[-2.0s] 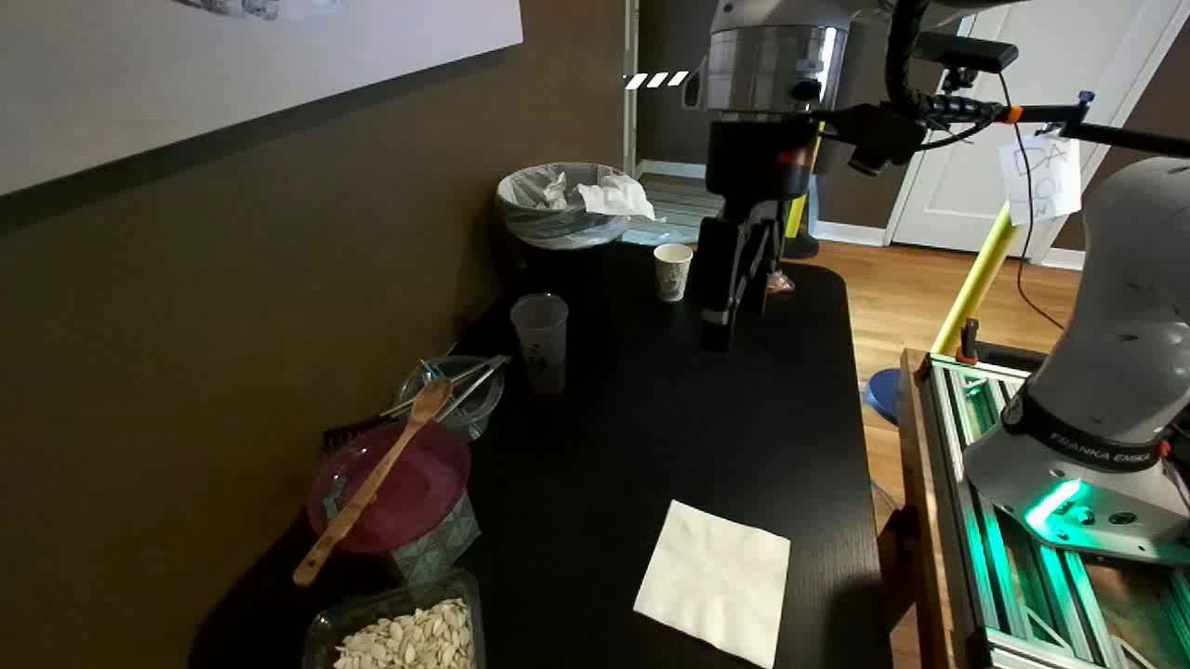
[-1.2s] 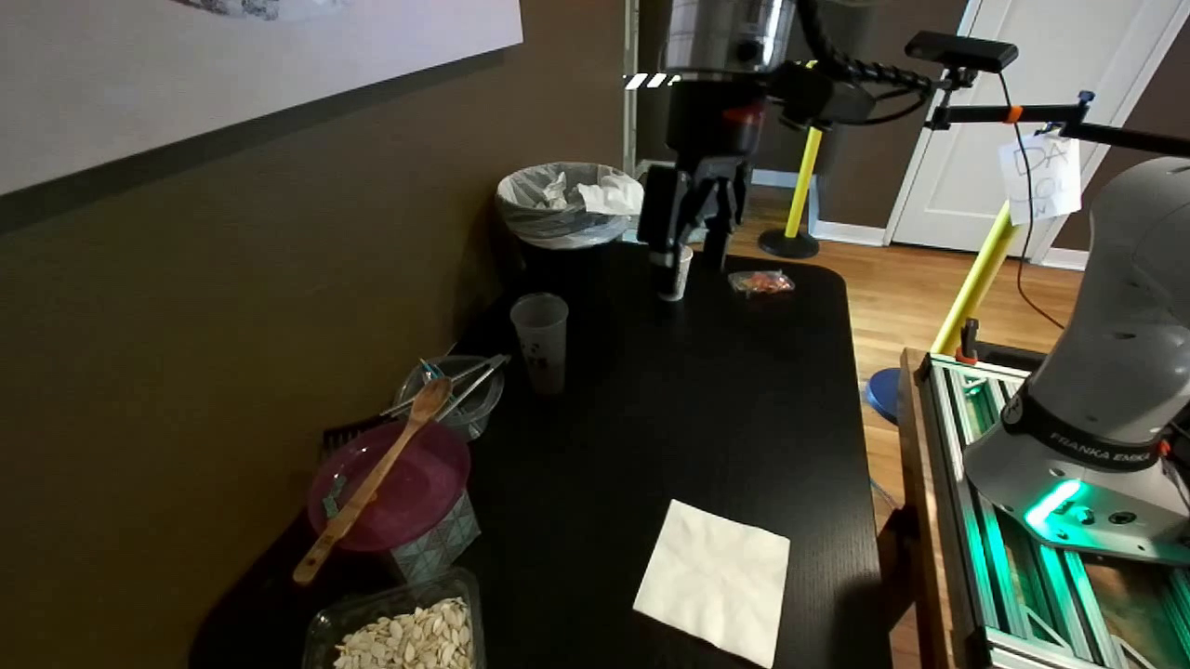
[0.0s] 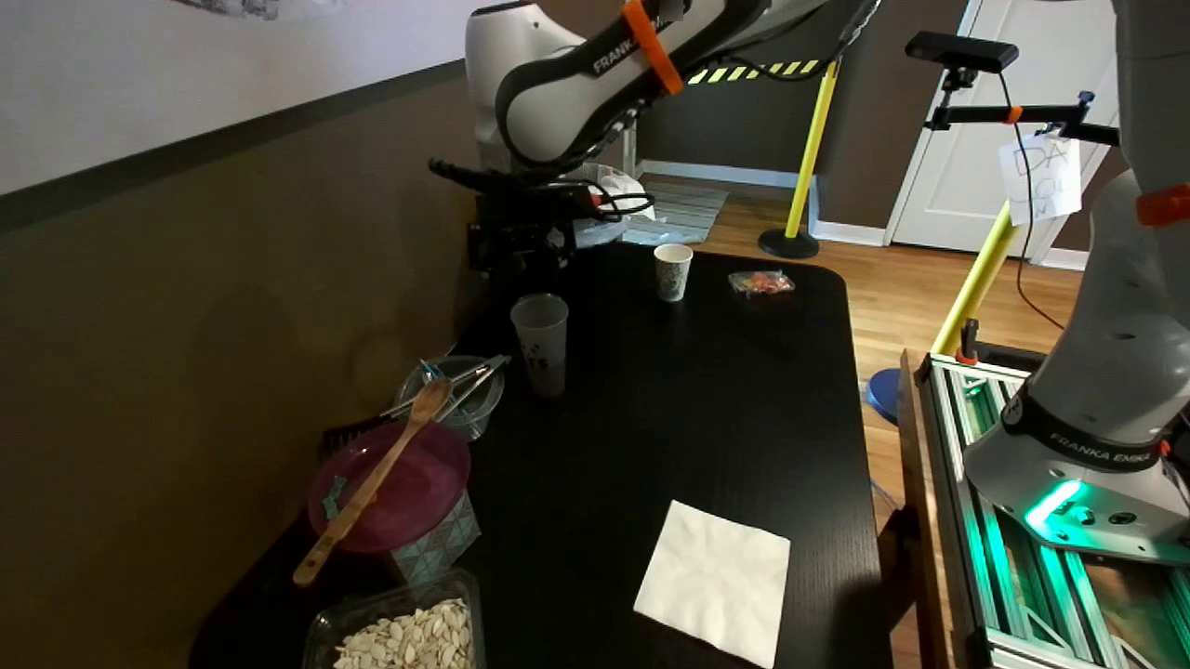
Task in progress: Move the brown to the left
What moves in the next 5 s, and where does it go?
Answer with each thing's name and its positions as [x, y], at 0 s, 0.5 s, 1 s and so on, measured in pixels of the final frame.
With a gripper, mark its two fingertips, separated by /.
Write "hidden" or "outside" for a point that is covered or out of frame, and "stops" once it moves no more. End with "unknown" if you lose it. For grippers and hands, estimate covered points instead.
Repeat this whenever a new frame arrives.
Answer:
gripper: [555, 279]/[499, 288] [538, 291]/[484, 302] [538, 290]/[483, 301] [536, 286]/[481, 297] [537, 298]/[489, 310] [525, 318]/[500, 326] [526, 321]/[503, 328] [515, 323]/[512, 324] [518, 322]/[515, 323] [525, 317]/[522, 318] [525, 308]/[521, 309]

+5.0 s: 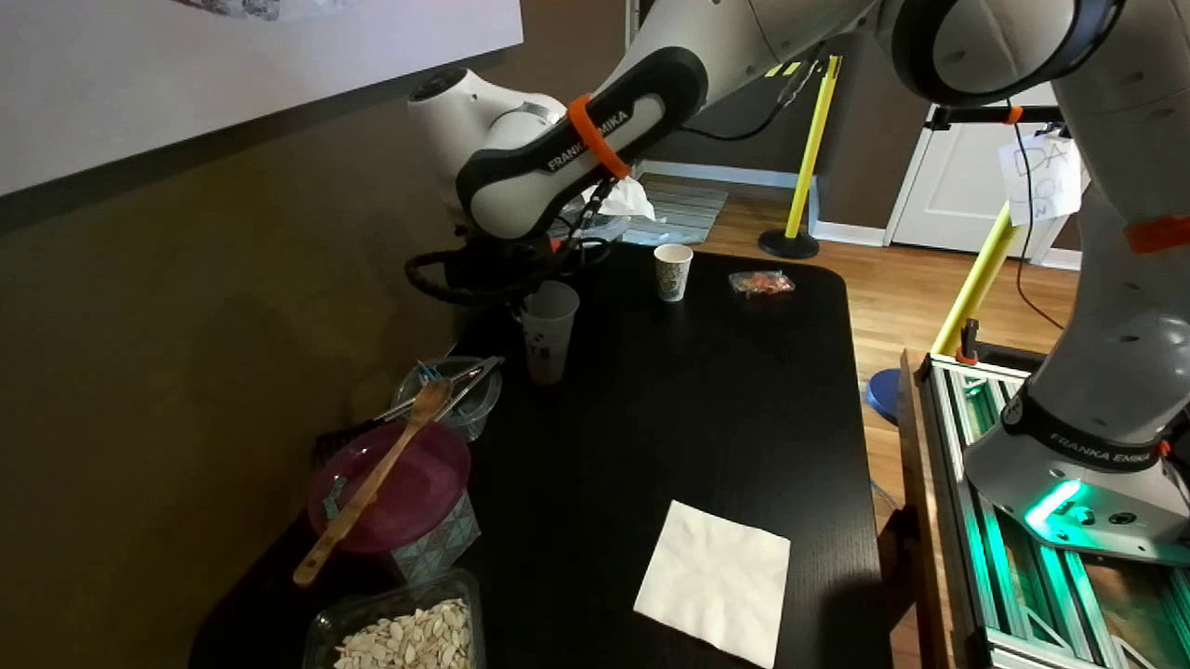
translucent plastic cup with brown contents: [548, 331] [576, 317] [603, 303] [630, 290] [648, 296] [667, 301] [673, 309] [641, 333] [600, 377] [582, 403] [555, 427]
gripper: [525, 308]/[521, 309] [537, 295]/[534, 296] [546, 291]/[542, 292] [541, 284]/[537, 286] [543, 291]/[540, 292] [554, 299]/[551, 301] [555, 309]/[552, 310] [572, 338]/[569, 340] [576, 365]/[574, 368] [559, 387]/[557, 390] [533, 406]/[532, 410]

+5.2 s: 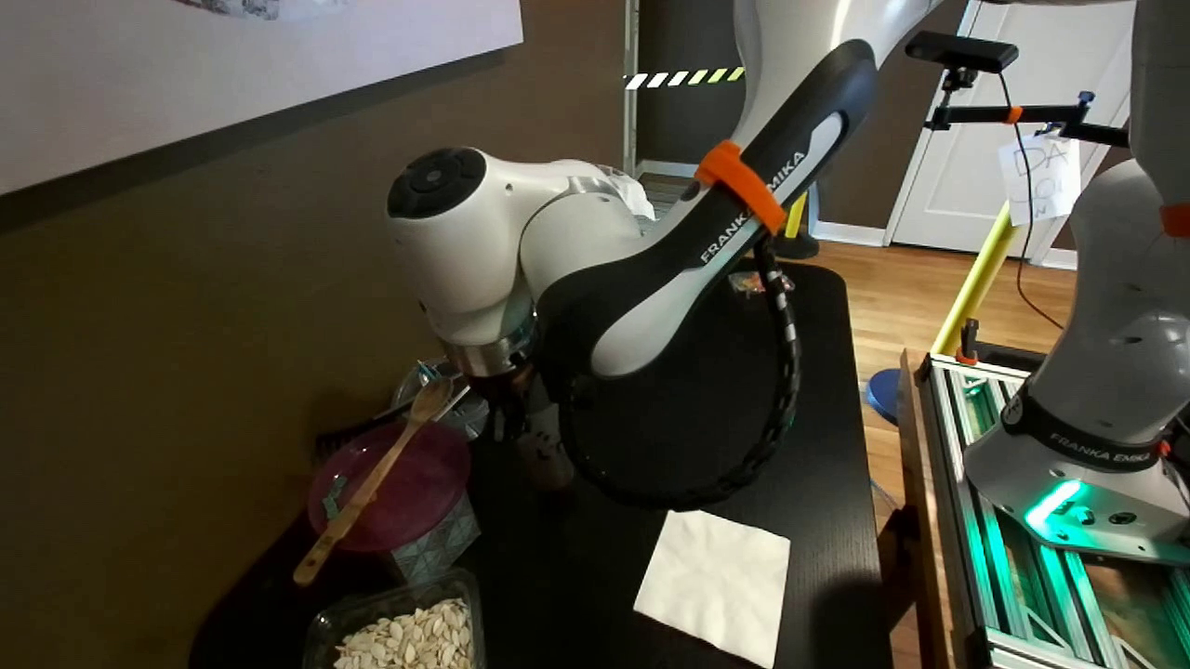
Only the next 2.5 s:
translucent plastic cup with brown contents: [545, 437] [520, 442] [511, 442] stops
gripper: [523, 420]/[522, 424] [496, 439]/[496, 443] [497, 433]/[499, 441] [485, 411]/[493, 452] [481, 366]/[484, 426] [529, 292]/[509, 336]

